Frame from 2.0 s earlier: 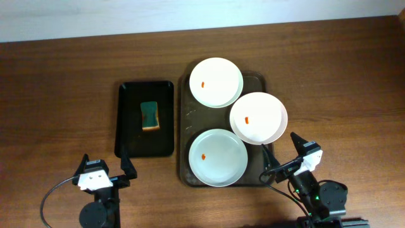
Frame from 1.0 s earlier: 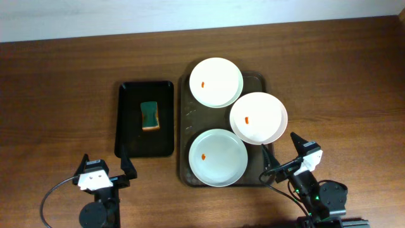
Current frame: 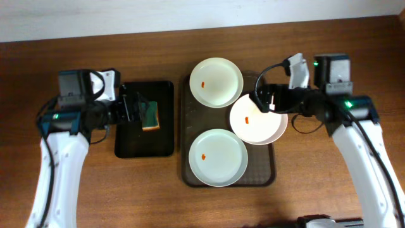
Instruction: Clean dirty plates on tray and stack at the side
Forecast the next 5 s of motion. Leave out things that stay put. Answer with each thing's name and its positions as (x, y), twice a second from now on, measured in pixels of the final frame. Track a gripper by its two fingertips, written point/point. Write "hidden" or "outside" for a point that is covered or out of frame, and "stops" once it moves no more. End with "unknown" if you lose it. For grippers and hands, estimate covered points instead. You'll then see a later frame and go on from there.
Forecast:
green and orange sponge: (150, 116) (148, 120) (148, 124) (151, 123) (150, 121) (146, 118) (167, 124) (199, 141) (211, 152) (189, 142) (155, 133)
robot's left gripper: (117, 108)/(146, 104) (143, 123)/(152, 123) (138, 110)/(156, 109) (147, 116)/(155, 115) (155, 122)/(155, 122) (147, 113)/(147, 113) (169, 118)/(169, 118) (200, 132)/(200, 132) (218, 152)/(218, 152) (193, 144)/(193, 144) (139, 114)/(139, 114)
robot's right gripper: (250, 95)/(275, 95) (240, 120)/(262, 118) (240, 118)/(262, 116) (240, 118)/(262, 116) (241, 125)/(262, 124) (243, 158)/(253, 157) (243, 154)/(247, 153) (250, 152)/(250, 152) stops

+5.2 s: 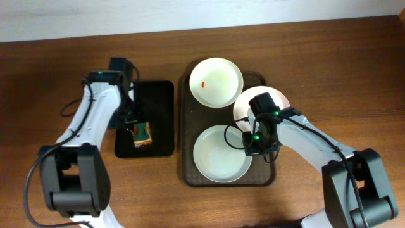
pale blue plate: (222, 153) (187, 121) (141, 99) (130, 96) (129, 88) (153, 88) (260, 87) (344, 91) (338, 108) (338, 105) (337, 104)
robot's left gripper: (124, 126)/(145, 122) (62, 120)/(97, 102) stops
robot's right gripper: (249, 151)/(249, 151) (226, 97)/(227, 97) (160, 83)/(160, 83) (148, 75)/(148, 75) (146, 64)/(146, 63) (150, 67)/(151, 67) (275, 61)/(275, 61) (369, 116)/(370, 117) (345, 109)/(356, 124) (273, 100)/(293, 100) (285, 114)/(285, 114)

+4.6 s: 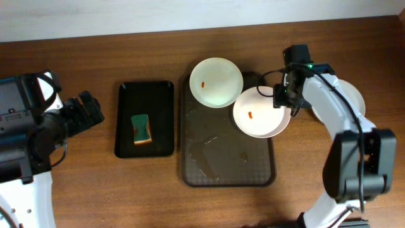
green and orange sponge: (141, 129) (141, 129) (141, 129) (141, 129) (141, 129) (141, 133) (142, 139) (143, 139) (143, 135) (140, 129) (189, 116)
pale pink plate: (262, 112) (256, 118) (220, 135) (223, 131) (226, 128) stops
robot's left gripper: (60, 121)/(97, 104) (60, 121)/(97, 104) (60, 121)/(97, 104) (60, 121)/(97, 104) (94, 127)/(115, 117) (137, 134)/(145, 133) (129, 134)/(145, 131) (139, 135)/(139, 135) (130, 128)/(148, 125) (140, 142)/(140, 142) (191, 103)/(191, 103)
robot's right gripper: (278, 102)/(297, 102) (283, 120)/(283, 120) (241, 130)/(251, 130) (245, 133)/(245, 133) (253, 131)/(253, 131) stops

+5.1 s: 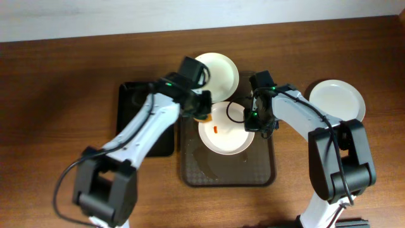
green and orange sponge: (202, 113) (225, 132) (208, 132) hidden hidden hidden (141, 121) stops
pale pink plate: (227, 128) (227, 128) (227, 128) (227, 130) (227, 130) (222, 121) (218, 112) (175, 105) (151, 96) (161, 93) (180, 93)
robot's left gripper: (203, 108)/(203, 108) (227, 128)/(227, 128) (204, 127)/(204, 127) (184, 121)/(184, 121) (168, 118)/(168, 118) (138, 114)/(138, 114) (102, 107)/(135, 99) (83, 107)/(121, 97) (72, 111)/(113, 100) (71, 111)/(112, 100) (81, 111)/(117, 101)
robot's right gripper: (253, 129)/(253, 129) (253, 129)/(253, 129) (253, 129)/(253, 129) (253, 131)/(253, 131) (253, 131)/(253, 131) (253, 131)/(253, 131) (248, 117)/(248, 117) (184, 86)/(184, 86) (167, 76)/(167, 76) (171, 76)/(171, 76) (187, 82)/(187, 82)

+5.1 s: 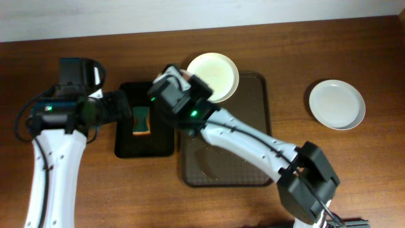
green and orange sponge: (141, 121) (141, 122) (142, 126) (151, 123) (186, 128) (203, 136) (181, 133) (153, 131) (141, 129) stops
pale pink plate: (184, 93) (190, 99) (192, 102) (214, 120) (222, 124) (222, 122) (220, 122) (220, 123) (191, 101) (163, 88) (153, 89)
robot's left gripper: (89, 115)/(123, 106) (127, 118)/(146, 117) (142, 123)/(142, 123) (150, 122)/(150, 122) (199, 128)/(199, 128) (205, 137)/(205, 137) (183, 122)/(183, 122) (142, 115)/(142, 115) (100, 118)/(133, 109) (75, 117)/(115, 104) (76, 119)/(115, 106)
robot's right gripper: (199, 80)/(199, 80) (212, 86)/(212, 86) (217, 90)/(218, 90) (238, 107)/(239, 107) (245, 113)/(246, 113) (246, 112)/(246, 112) (244, 114)/(244, 114) (244, 114)/(244, 114) (223, 82)/(223, 82) (167, 77)/(167, 77) (167, 76)/(167, 76)

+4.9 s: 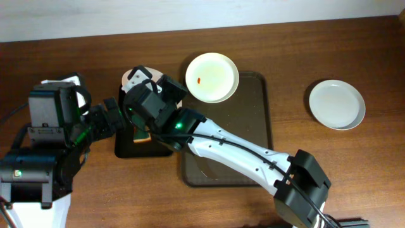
pale pink plate: (153, 89) (160, 92) (200, 104) (287, 79) (313, 92) (339, 104) stops
cream plate: (212, 78) (212, 78) (212, 78) (212, 78) (212, 78) (212, 78) (206, 80) (207, 84) (214, 100) (219, 111) (220, 116)
robot's left gripper: (76, 119)/(115, 106) (76, 119)/(115, 106) (75, 116)/(115, 103) (76, 114)/(115, 101) (80, 114)/(118, 101) (88, 113)/(126, 102) (91, 113)/(129, 104) (92, 113)/(130, 103) (95, 113)/(132, 103) (96, 115)/(132, 105) (117, 119)/(151, 113)
robot's right gripper: (166, 77)/(166, 77) (172, 73)/(172, 73) (208, 89)/(208, 89) (330, 93)/(330, 93) (362, 106)/(372, 118) (258, 82)/(272, 83) (242, 86)/(246, 85) (232, 86)/(243, 84) (234, 91)/(234, 91) (242, 111)/(252, 111) (245, 115)/(245, 115)

